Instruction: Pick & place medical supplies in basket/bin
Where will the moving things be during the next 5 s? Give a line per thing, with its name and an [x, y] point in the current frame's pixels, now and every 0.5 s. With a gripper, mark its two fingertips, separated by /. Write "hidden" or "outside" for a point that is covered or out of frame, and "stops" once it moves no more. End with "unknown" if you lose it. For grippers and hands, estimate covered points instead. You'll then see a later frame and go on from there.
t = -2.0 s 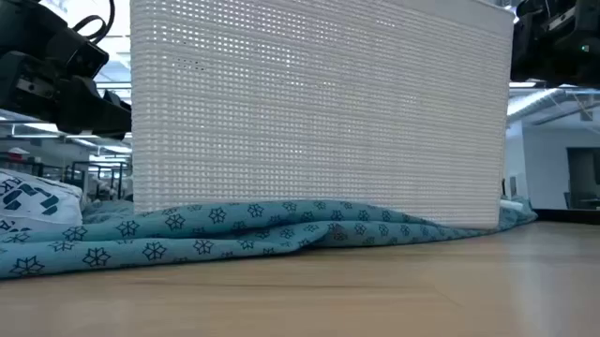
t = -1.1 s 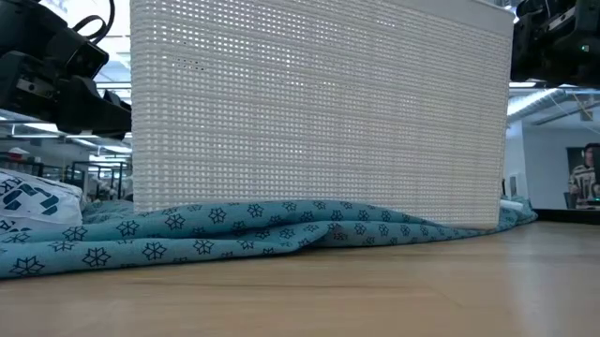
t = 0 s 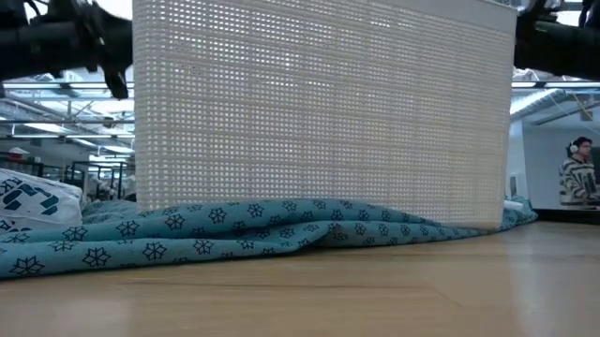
right gripper: [422, 42]/[441, 66] [431, 50]/[453, 72] [441, 58]/[466, 78] [450, 66]/[478, 84] [465, 116]/[490, 126] [481, 166]/[501, 167] [490, 202]/[507, 197] [477, 180]/[490, 178] [463, 158]/[472, 159] [442, 131]/[449, 134] [409, 97]/[417, 101]

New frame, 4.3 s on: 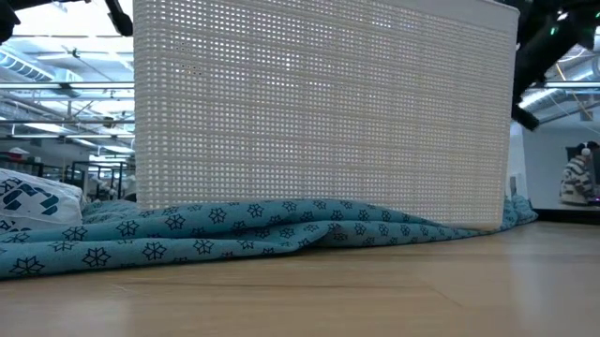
right gripper: [455, 145]/[462, 148] [422, 111]/[430, 114] [389, 76]/[398, 81] [356, 42]/[366, 47] [348, 116]/[359, 119] [345, 132]/[365, 133] [342, 133]/[373, 133] outside outside outside outside

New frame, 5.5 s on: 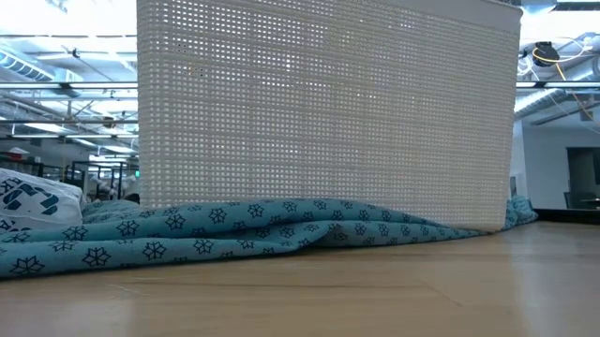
white plastic packet with teal print: [28, 203] [28, 203] [28, 203] [28, 203] [28, 201] [28, 199] [28, 197] [36, 132] [43, 67] hidden hidden

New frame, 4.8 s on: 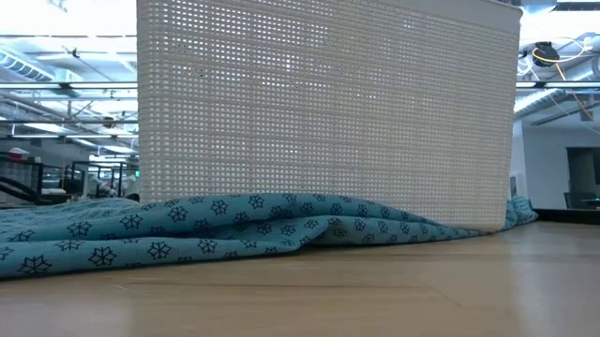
left gripper: outside outside outside outside [285, 79]/[260, 85] [299, 70]/[257, 77] [291, 28]/[248, 37] outside outside outside outside

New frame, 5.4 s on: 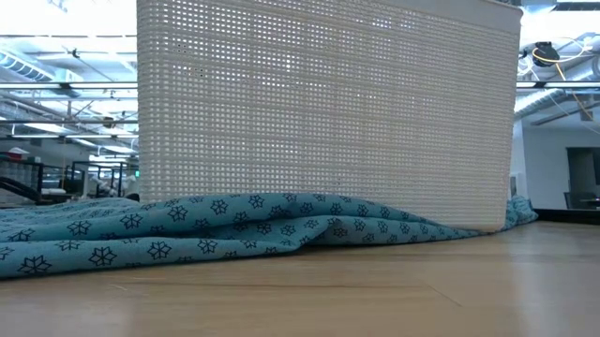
left gripper: outside outside outside outside [7, 28]/[2, 37] outside [286, 56]/[267, 62] [313, 106]/[288, 113] [327, 103]/[289, 113] [305, 37]/[262, 47] outside

